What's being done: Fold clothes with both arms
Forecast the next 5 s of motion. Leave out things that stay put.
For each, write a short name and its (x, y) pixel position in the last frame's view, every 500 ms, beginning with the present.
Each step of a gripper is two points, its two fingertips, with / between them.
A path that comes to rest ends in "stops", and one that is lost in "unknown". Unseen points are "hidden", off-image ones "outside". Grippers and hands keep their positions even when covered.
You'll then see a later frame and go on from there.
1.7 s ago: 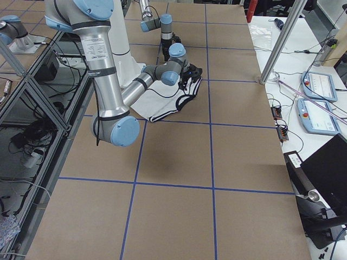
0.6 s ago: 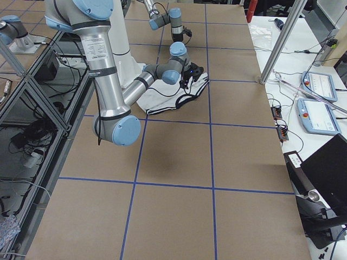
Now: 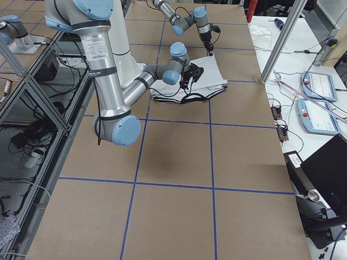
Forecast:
robot's left gripper: (211, 57)/(211, 57) (226, 63)/(226, 63) (226, 62)/(228, 63) (221, 57)/(223, 58) (218, 55)/(219, 56) (216, 53)/(218, 54) stops
robot's right gripper: (195, 78)/(188, 89) (196, 77)/(188, 88) (197, 76)/(190, 87) (191, 74)/(186, 83) (180, 73)/(180, 82) (173, 74)/(174, 82) (167, 79)/(168, 86) (164, 82)/(166, 88) (163, 82)/(166, 89) (163, 82)/(165, 89) (162, 86)/(164, 93)

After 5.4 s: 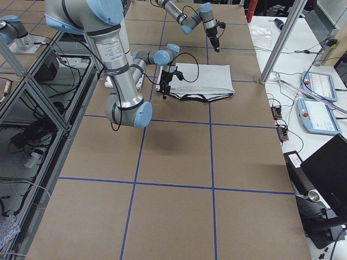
robot's right gripper: (161, 93)/(164, 99) (164, 91)/(168, 97) (180, 87)/(183, 94) (190, 92)/(194, 99) (197, 93)/(200, 101) (189, 79)/(187, 87) (178, 74)/(170, 83) (168, 79)/(159, 87) (165, 82)/(156, 89) (167, 84)/(158, 92) (166, 86)/(161, 90)

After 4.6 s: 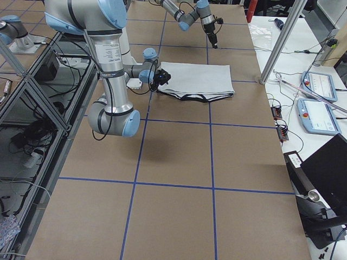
robot's left gripper: (214, 48)/(216, 49) (214, 48)/(216, 49) (213, 48)/(215, 48) (193, 49)/(196, 49) (170, 56)/(174, 56) (160, 61)/(164, 62) (157, 62)/(161, 63) (157, 63)/(161, 64) (157, 63)/(161, 64) (159, 64)/(160, 64) (161, 61)/(161, 61)
robot's right gripper: (167, 84)/(158, 92) (166, 86)/(162, 89) (164, 86)/(163, 86) (163, 84)/(162, 85) stops

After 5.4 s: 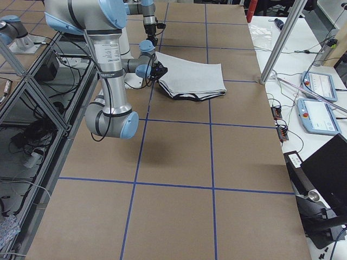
white shirt with black trim: (190, 77) (192, 78) (194, 79) (196, 79) (197, 80) (198, 80) stops
robot's left gripper: (154, 53)/(154, 53) (154, 47)/(154, 47) (170, 44)/(170, 44) (183, 46)/(183, 46) (190, 49)/(190, 49) (196, 50)/(196, 50) (201, 52)/(201, 52) (207, 51)/(209, 52) (213, 48)/(216, 49) (214, 44)/(217, 46) (221, 26)/(220, 29)
robot's right gripper: (159, 81)/(158, 81) (158, 71)/(157, 72) (177, 70)/(176, 71) (191, 72)/(190, 73) (197, 77)/(196, 77) (204, 78)/(203, 79) (208, 80)/(207, 80) (217, 79)/(213, 82) (232, 76)/(222, 85) (229, 83)/(221, 93) (226, 110)/(224, 122)

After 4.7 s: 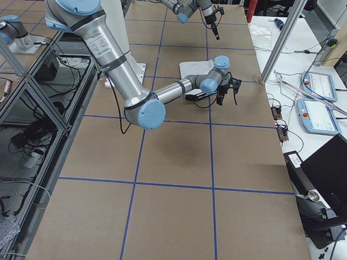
robot's left gripper: (218, 37)/(218, 40) (224, 16)/(221, 21) outside/(222, 4) outside outside outside outside outside outside outside/(192, 0) outside/(193, 0)
robot's right gripper: (225, 95)/(221, 106) (227, 123)/(227, 137) (217, 152)/(218, 169) (210, 158)/(211, 176) (205, 157)/(206, 175) (204, 157)/(204, 175) (201, 158)/(202, 176) stops

